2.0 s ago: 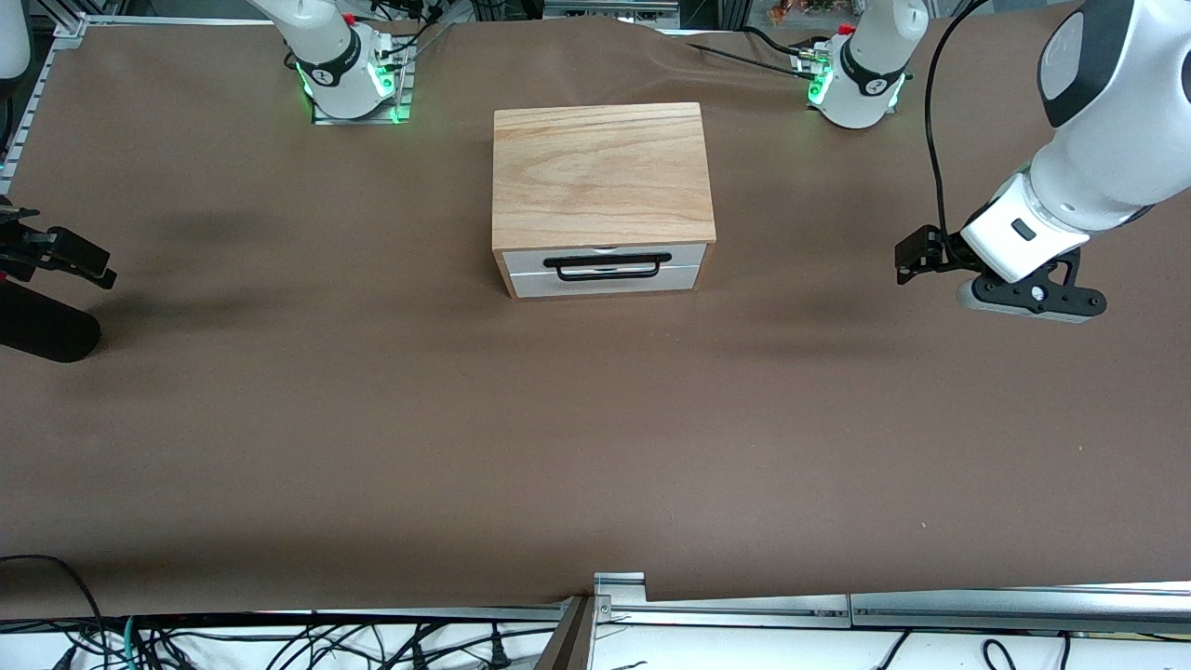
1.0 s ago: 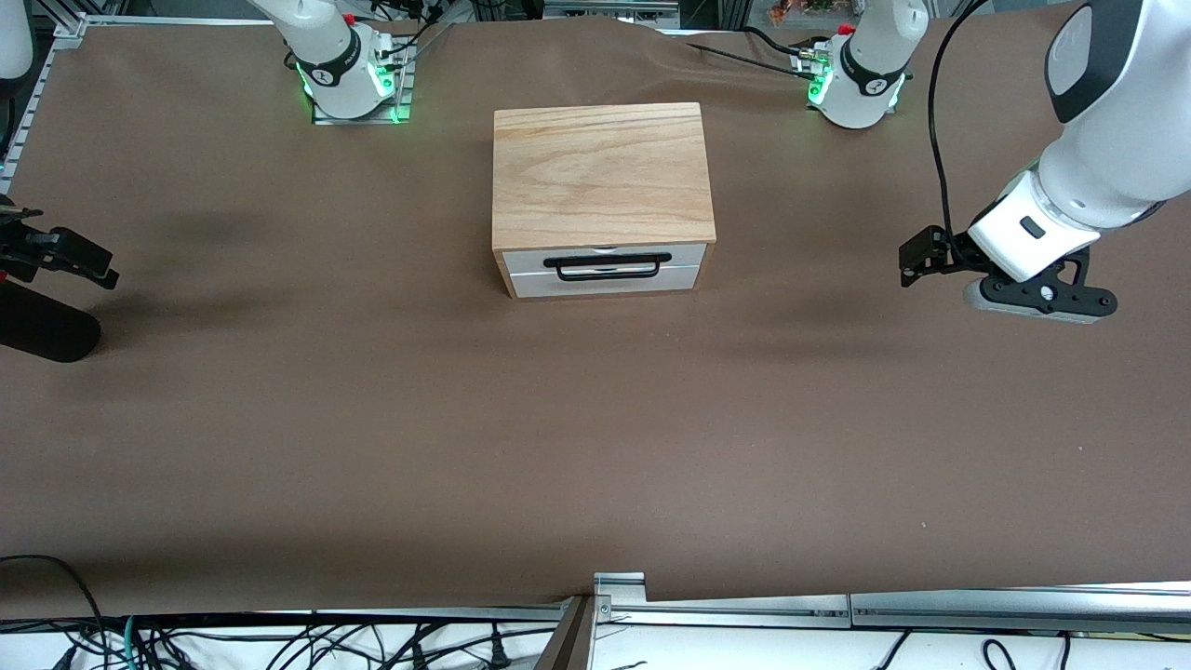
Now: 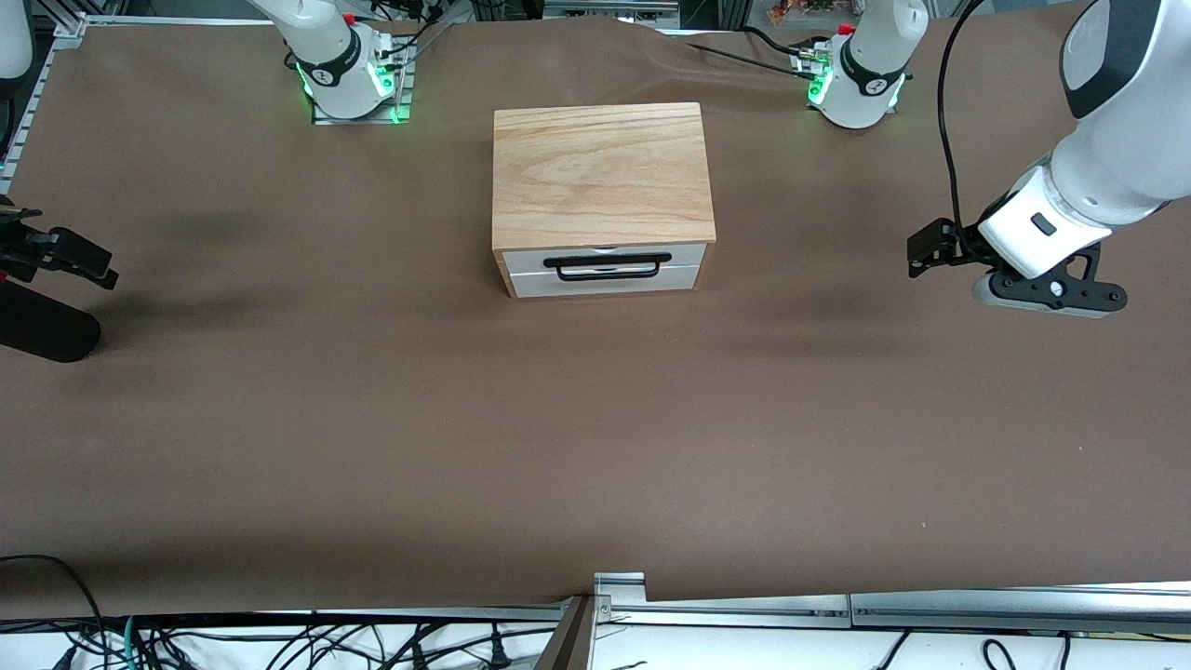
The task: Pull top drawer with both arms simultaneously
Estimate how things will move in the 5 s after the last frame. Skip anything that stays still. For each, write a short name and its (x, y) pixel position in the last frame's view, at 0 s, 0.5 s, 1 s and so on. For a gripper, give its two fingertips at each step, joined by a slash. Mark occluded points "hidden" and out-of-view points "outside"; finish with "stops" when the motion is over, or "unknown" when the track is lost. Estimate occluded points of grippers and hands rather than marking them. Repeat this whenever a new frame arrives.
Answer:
robot's right gripper: (36, 275)/(110, 282) (36, 275)/(110, 282) (35, 275)/(110, 282) (36, 275)/(110, 282) (36, 275)/(110, 282) (36, 275)/(110, 282) (59, 283)/(130, 290) (193, 307)/(254, 304) (325, 321)/(364, 315) (420, 335)/(445, 328) (470, 343)/(485, 332)

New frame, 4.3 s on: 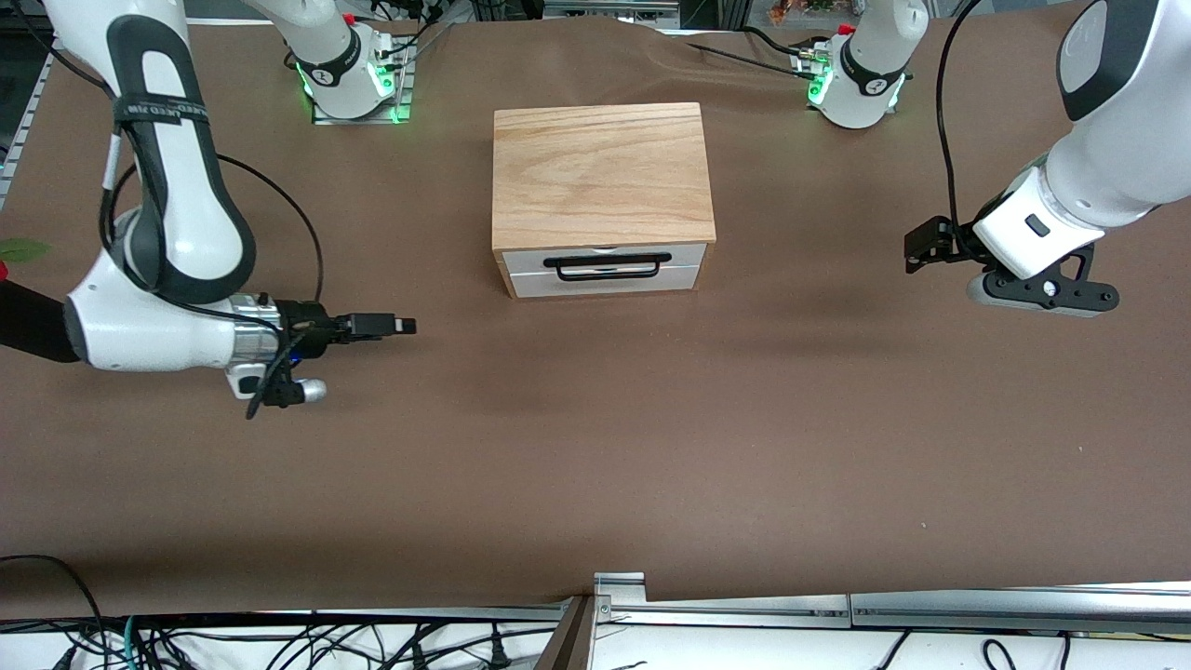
robot's left gripper: (911, 266)/(980, 275) (912, 266)/(982, 275) (912, 266)/(982, 275) (915, 266)/(985, 275) (897, 263)/(964, 273) (769, 267)/(810, 286) (710, 284)/(717, 307) (674, 276)/(668, 296) (642, 271)/(642, 283) stops
robot's right gripper: (383, 332)/(414, 326) (450, 340)/(470, 331) (502, 337)/(514, 324) (540, 327)/(545, 310) (547, 326)/(552, 308) (547, 322)/(552, 302) (568, 301)/(571, 280) (569, 275)/(569, 251) (571, 276)/(570, 254) (574, 274)/(574, 261) (575, 272)/(575, 265)

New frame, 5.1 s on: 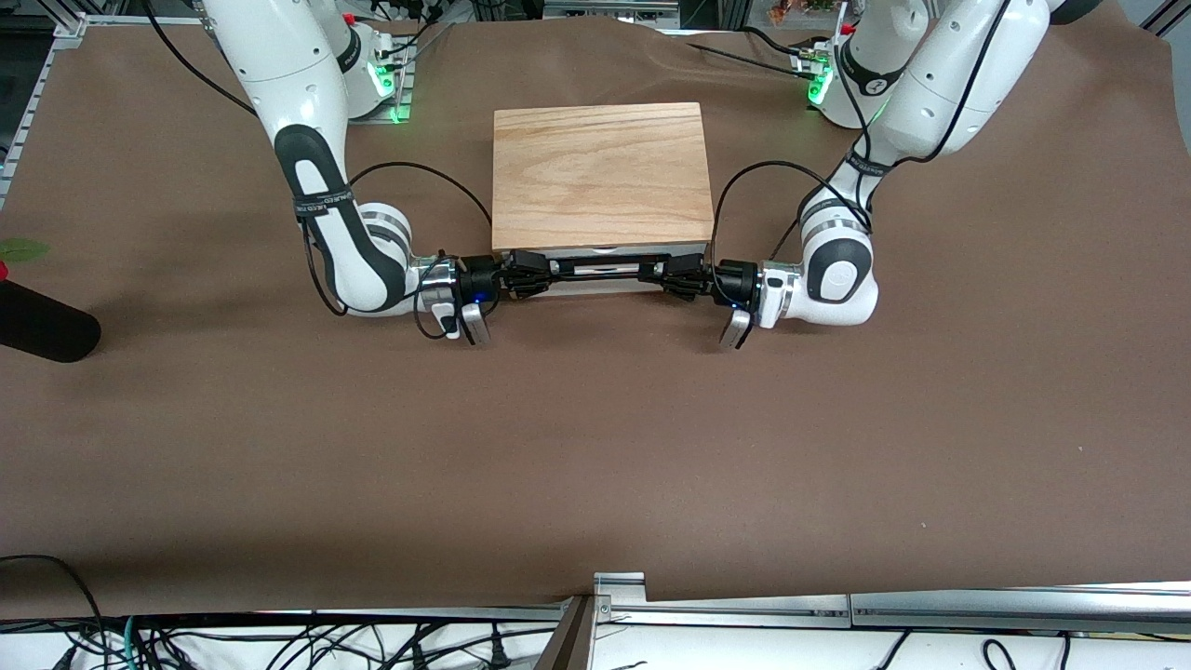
wooden drawer with white front and black handle: (603, 201) (603, 207) (603, 212) (602, 242) (601, 272) (599, 290) stops
robot's left gripper: (639, 270)/(639, 274) (638, 270)/(638, 274) (638, 286)/(638, 289) (639, 316)/(639, 319) (638, 349)/(638, 352) (637, 367)/(636, 369) (637, 369)/(636, 371) (638, 368)/(637, 373) (668, 367)/(670, 377) (702, 361)/(723, 383) (785, 349)/(835, 378)
robot's right gripper: (575, 272)/(575, 266) (575, 272)/(575, 268) (574, 287)/(574, 282) (574, 317)/(574, 313) (571, 349)/(571, 346) (569, 367)/(569, 363) (553, 395)/(554, 387) (545, 400)/(546, 383) (476, 416)/(489, 401) (373, 439)/(405, 423) (257, 418)/(310, 414)

